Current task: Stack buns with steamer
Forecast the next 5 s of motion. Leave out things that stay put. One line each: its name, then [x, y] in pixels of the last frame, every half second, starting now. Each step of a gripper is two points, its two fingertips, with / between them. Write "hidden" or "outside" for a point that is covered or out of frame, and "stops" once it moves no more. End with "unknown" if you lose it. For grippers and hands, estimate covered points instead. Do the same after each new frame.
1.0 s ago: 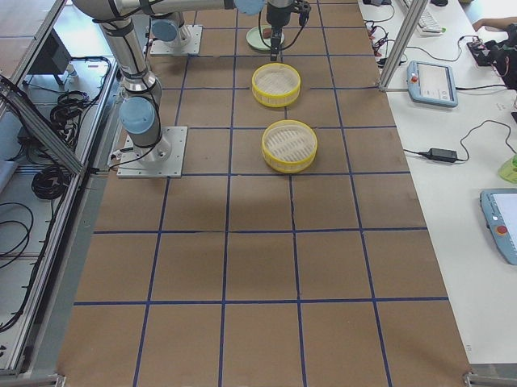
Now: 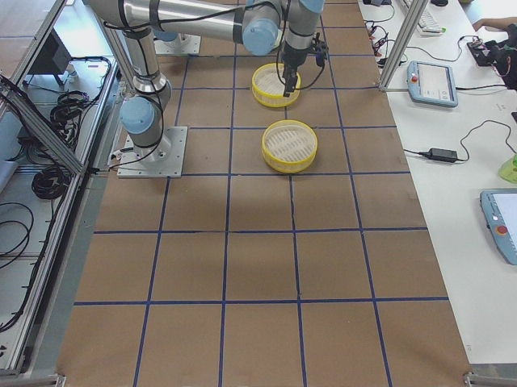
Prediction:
yellow steamer basket: [289, 146] [289, 146] [289, 146] [288, 145] [288, 142] [289, 130] [290, 118] [289, 94] [287, 76] [281, 72] [279, 72]
white bun: hidden hidden [271, 41] [277, 39] [281, 37] hidden hidden hidden hidden hidden hidden
left gripper: outside outside [271, 41]/[271, 38] [277, 38]/[277, 35] [280, 38]/[280, 34] [277, 45]/[277, 41] [274, 52]/[274, 48] [279, 47]/[279, 44] [282, 43]/[282, 40] stops
right gripper: [287, 97]/[288, 93] [289, 135]/[289, 130] [291, 173]/[291, 168] [293, 170]/[293, 165] [295, 164]/[295, 160] [296, 151]/[296, 147] [296, 138]/[296, 134] [291, 113]/[291, 109] [285, 94]/[285, 89] [280, 88]/[280, 84] [278, 88]/[278, 84]

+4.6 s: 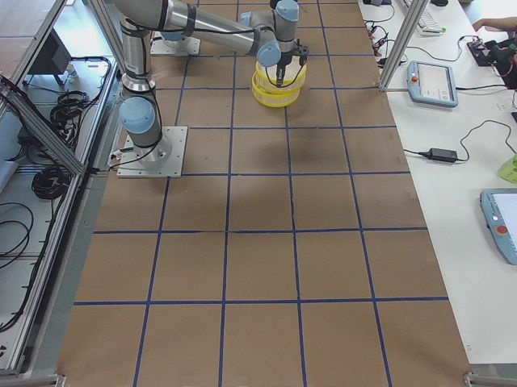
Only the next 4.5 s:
left gripper: [279, 39]/[279, 35] [281, 43]/[281, 40] [282, 47]/[282, 44] [285, 42]/[285, 39] [288, 40]/[288, 36] [291, 41]/[291, 38] [293, 43]/[293, 39] outside outside outside
right gripper: [279, 87]/[279, 83] [278, 88]/[278, 84] [276, 89]/[276, 85] [277, 90]/[277, 85] [278, 83]/[278, 79] [277, 71]/[277, 67] [276, 59]/[276, 55] [276, 55]/[276, 51] stops

